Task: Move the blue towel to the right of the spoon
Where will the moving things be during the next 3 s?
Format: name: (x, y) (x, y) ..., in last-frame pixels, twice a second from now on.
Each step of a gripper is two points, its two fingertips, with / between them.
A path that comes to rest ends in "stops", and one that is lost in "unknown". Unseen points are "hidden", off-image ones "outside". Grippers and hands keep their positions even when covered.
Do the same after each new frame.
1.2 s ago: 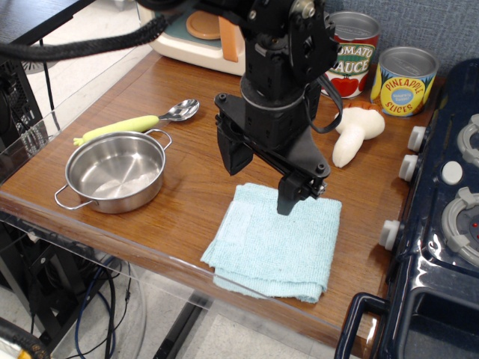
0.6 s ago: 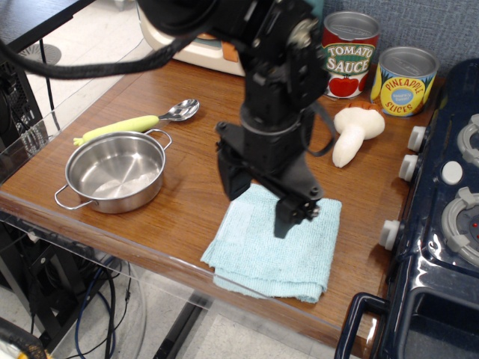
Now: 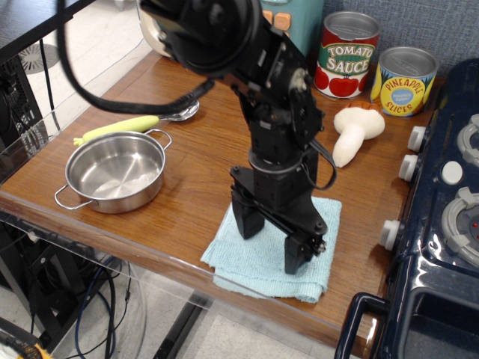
light blue towel: (275, 242) (280, 230) (271, 190) (262, 149) (262, 131) (263, 126) (263, 126)
black robot gripper: (248, 237)/(291, 272) (257, 226)/(299, 259) (250, 187)/(291, 212) (243, 148)/(284, 166) (244, 130)/(284, 146) (241, 111)/(282, 127) (234, 93)/(278, 108)

